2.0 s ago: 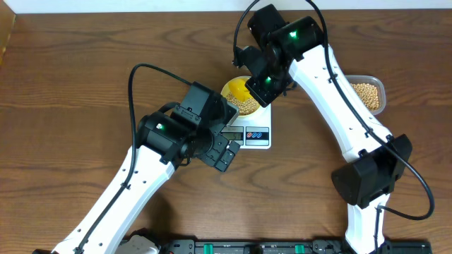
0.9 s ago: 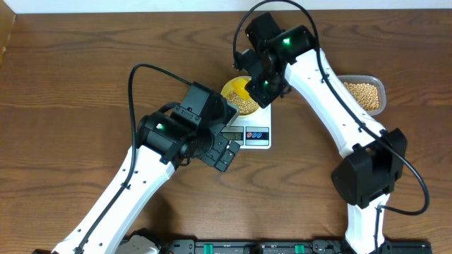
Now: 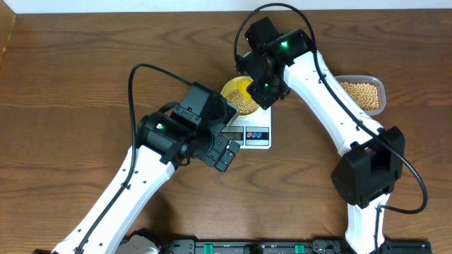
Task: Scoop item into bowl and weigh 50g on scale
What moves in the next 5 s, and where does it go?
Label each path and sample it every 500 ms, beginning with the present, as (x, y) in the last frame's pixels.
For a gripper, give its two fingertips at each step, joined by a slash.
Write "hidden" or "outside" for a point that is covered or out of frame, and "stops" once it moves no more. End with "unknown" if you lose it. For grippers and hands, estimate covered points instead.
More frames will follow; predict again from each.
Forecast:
yellow plastic scoop: (246, 89) (246, 90) (244, 92) (242, 96) (241, 97) (243, 96) (244, 94) (244, 90) (246, 79) (262, 59) (292, 52)
robot's right gripper: (263, 99)/(263, 99) (263, 101)/(263, 101) (261, 104)/(261, 104) (257, 107)/(257, 107) (255, 108)/(255, 108) (257, 106)/(257, 106) (254, 104)/(254, 104) (258, 99)/(258, 99) (256, 89)/(256, 89) (282, 70)/(282, 70) (307, 63)/(307, 63)

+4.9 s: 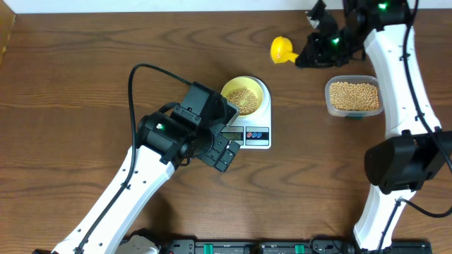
yellow plastic scoop: (284, 52) (323, 55) (350, 62) (366, 74) (363, 81) (361, 85) hidden hidden (348, 93) stops
robot's right gripper: (300, 63)/(300, 63) (338, 67)/(338, 67) (367, 75)/(367, 75) (377, 88)/(377, 88) (365, 92)/(365, 92) (370, 92)/(370, 92) (362, 94)/(362, 94) (352, 97)/(352, 97) (345, 101)/(347, 100) (327, 95)/(364, 93) (337, 80)/(379, 77)

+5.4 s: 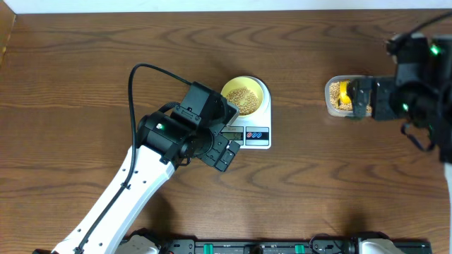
robot's left gripper: (202, 132)/(232, 154) (202, 132)/(232, 154) (202, 132)/(232, 154) (202, 132)/(232, 154) (202, 132)/(232, 154) (202, 132)/(232, 154) (202, 132)/(232, 154) (202, 132)/(232, 154) (202, 134)/(232, 156) (191, 125)/(224, 147) (118, 117)/(167, 131)
robot's right gripper: (349, 89)/(397, 85) (365, 129)/(414, 131) (369, 141)/(412, 151) (363, 131)/(402, 141) (360, 131)/(397, 140) (349, 139)/(385, 147) stops

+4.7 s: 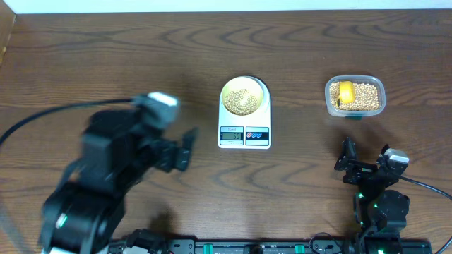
robot's left gripper: (153, 112)/(195, 130) (117, 122)/(165, 133) (118, 141)/(159, 142) (121, 143)/(161, 143) (136, 143)/(173, 147) (140, 145)/(176, 150) (136, 145)/(172, 148) stops

